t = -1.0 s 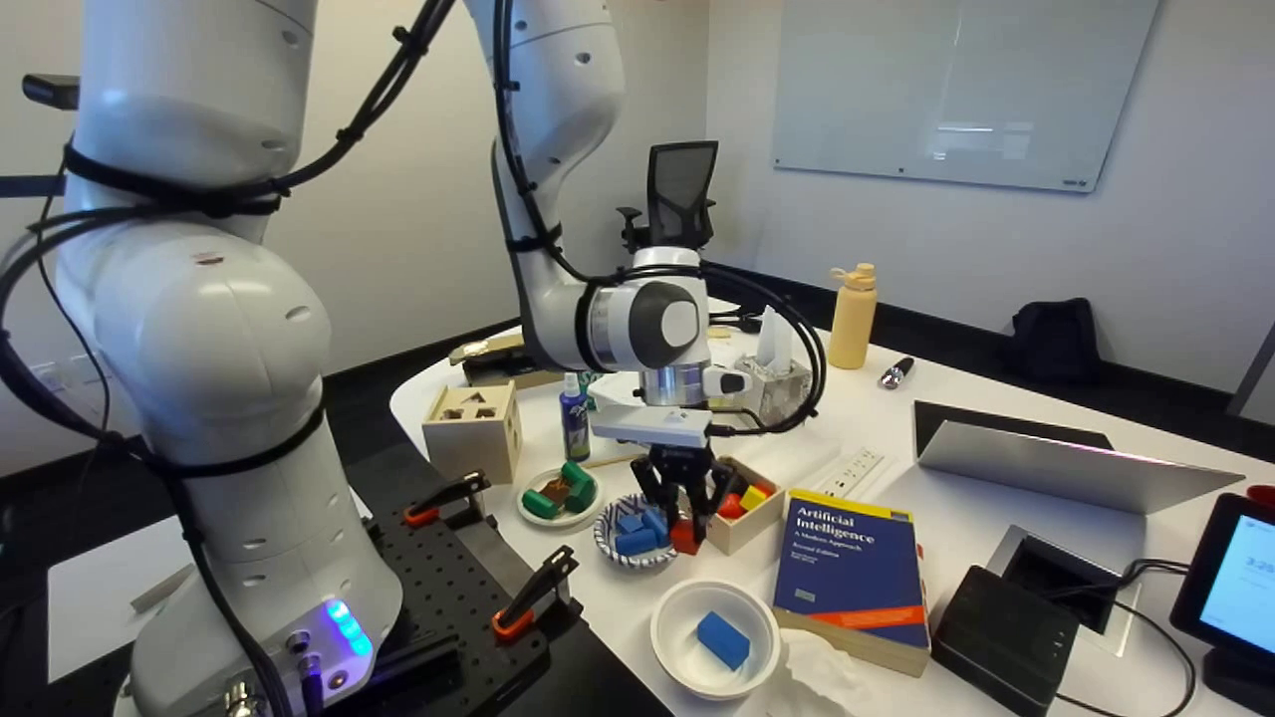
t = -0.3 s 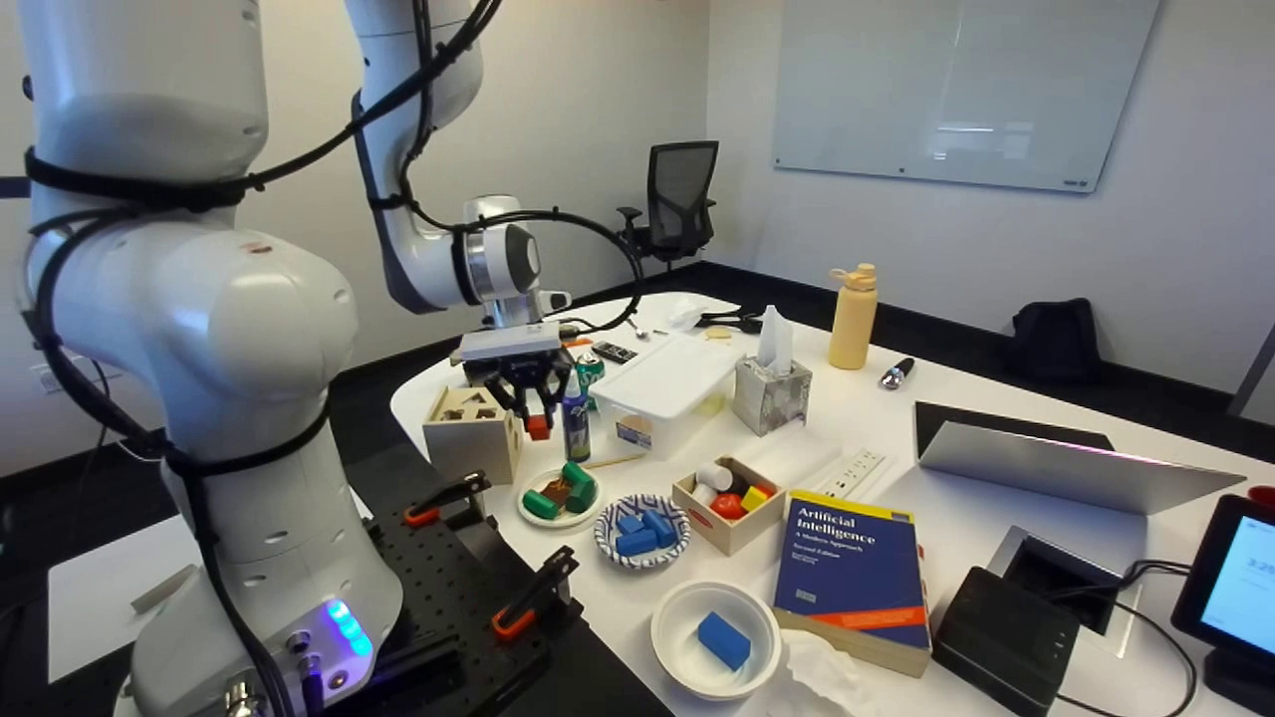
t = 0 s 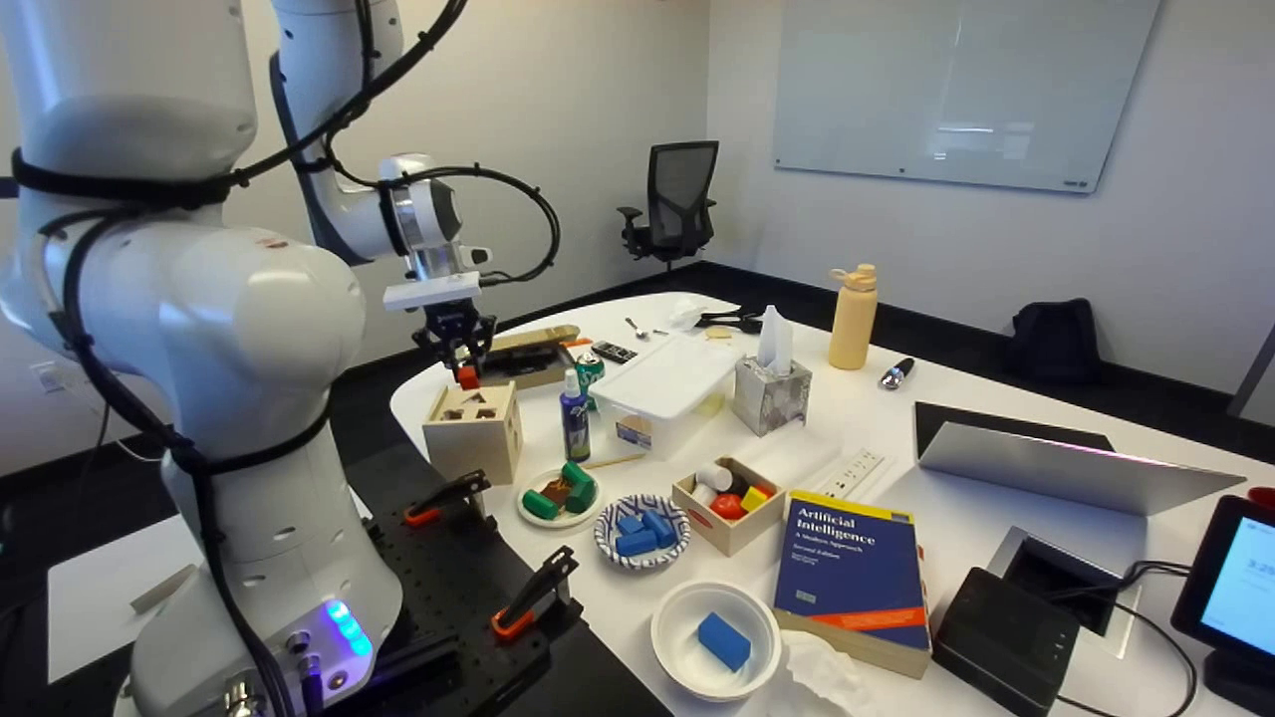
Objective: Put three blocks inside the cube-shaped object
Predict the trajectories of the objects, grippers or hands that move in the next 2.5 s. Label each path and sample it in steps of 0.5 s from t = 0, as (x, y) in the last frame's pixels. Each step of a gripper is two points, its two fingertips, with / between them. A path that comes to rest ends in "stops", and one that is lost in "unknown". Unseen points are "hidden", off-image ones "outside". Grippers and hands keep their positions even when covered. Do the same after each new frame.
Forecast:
red block: (468, 376) (458, 342) (484, 400) stops
gripper: (481, 377)/(463, 380) (469, 338)/(452, 342) (496, 396)/(480, 398) (492, 404)/(476, 405) stops

